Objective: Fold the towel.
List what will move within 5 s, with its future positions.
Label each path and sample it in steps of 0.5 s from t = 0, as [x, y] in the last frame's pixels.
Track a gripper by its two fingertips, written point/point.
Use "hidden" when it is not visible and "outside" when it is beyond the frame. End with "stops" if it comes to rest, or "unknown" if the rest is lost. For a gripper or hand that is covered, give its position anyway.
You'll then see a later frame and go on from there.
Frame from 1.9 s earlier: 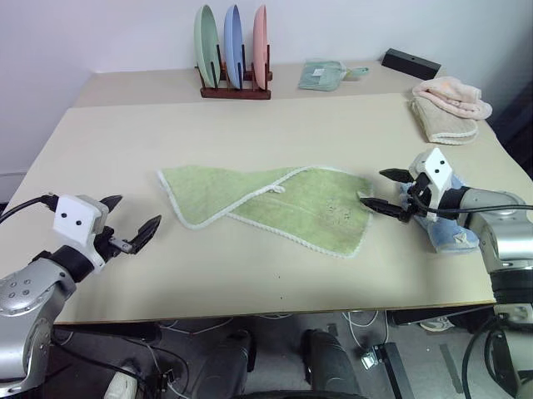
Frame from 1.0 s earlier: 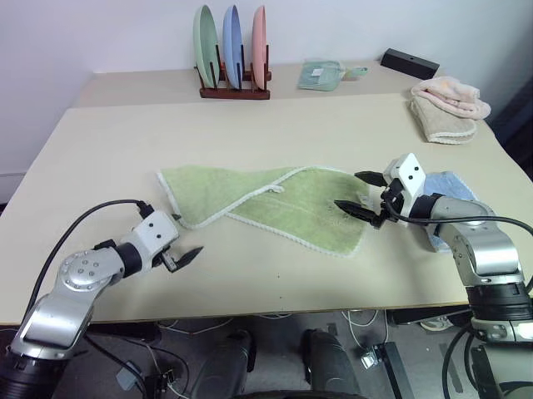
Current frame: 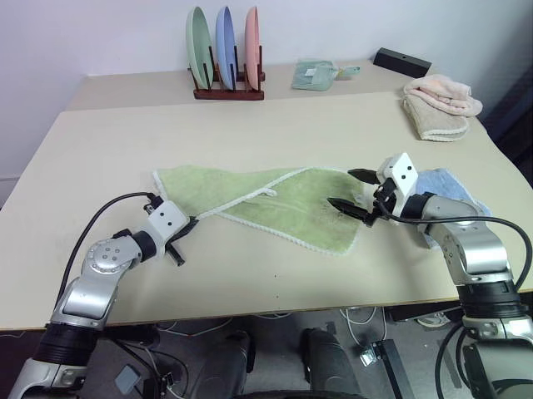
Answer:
green towel: [272, 203] [261, 207] [261, 207] [258, 208] [245, 144] [241, 186] [243, 208] [246, 206] [247, 205] [247, 205] [265, 203]
left gripper: [196, 217]/[199, 220] [164, 224]/[168, 227] [165, 228]/[169, 231] [165, 235]/[168, 239] [128, 162]/[131, 166] [118, 203]/[122, 207] [131, 206]/[135, 210] [147, 194]/[151, 197] [128, 181]/[145, 187] [136, 175]/[164, 190] [184, 189]/[209, 209]
right gripper: [347, 171]/[326, 199] [356, 165]/[337, 195] [353, 156]/[335, 185] [343, 165]/[339, 170] [360, 103]/[358, 109] [364, 169]/[362, 175] [354, 183]/[351, 189] [346, 177]/[343, 183] [365, 167]/[351, 184] [376, 176]/[353, 197] [384, 176]/[369, 192]

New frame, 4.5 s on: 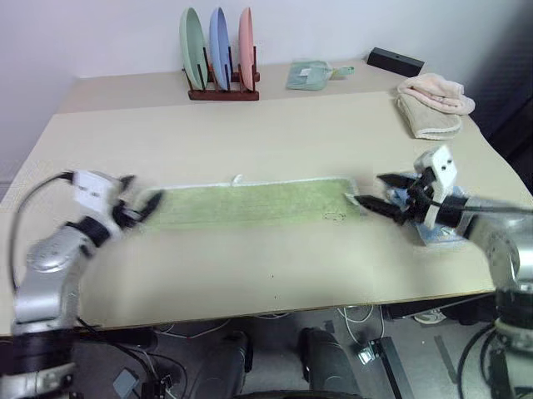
green towel: [247, 205] [265, 203] [283, 200] [306, 195] [270, 203] [270, 205] [270, 205] [270, 205] [272, 205] [262, 202] [234, 194]
left gripper: [136, 175]/[164, 190] [184, 189]/[209, 209] [232, 203]/[254, 228] [270, 214]/[289, 241] [270, 209]/[290, 237] [260, 214]/[283, 239] [231, 225]/[256, 240] [201, 240]/[230, 235] [199, 226]/[218, 227] [202, 200]/[211, 209] [231, 173]/[237, 176]
right gripper: [376, 176]/[353, 197] [384, 176]/[369, 192] [391, 176]/[385, 186] [406, 166]/[405, 172] [318, 198]/[313, 207] [309, 191]/[295, 213] [307, 181]/[303, 189] [304, 157]/[288, 189] [294, 166]/[279, 204] [287, 179]/[274, 218] [287, 181]/[273, 219]

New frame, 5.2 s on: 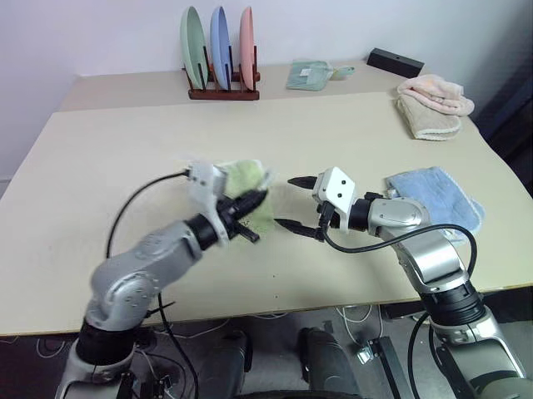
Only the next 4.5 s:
green towel: [233, 197] [234, 201] [235, 205] [234, 209] [233, 209] [239, 207] [211, 204] [57, 220] [53, 224] [47, 228]
left gripper: [264, 190]/[269, 192] [229, 179]/[240, 183] [206, 177]/[220, 181] [214, 199]/[221, 202] [179, 189]/[198, 190] [212, 204]/[218, 206] [190, 208]/[197, 209] [44, 231]/[58, 227] [33, 210]/[42, 212] [177, 197]/[211, 214]
right gripper: [287, 180]/[274, 219] [289, 178]/[277, 208] [281, 183]/[273, 202] [252, 206]/[249, 213] [269, 188]/[259, 211] [272, 199]/[264, 240] [273, 203]/[264, 244] [274, 202]/[264, 243] [292, 195]/[280, 231] [350, 184]/[326, 206]

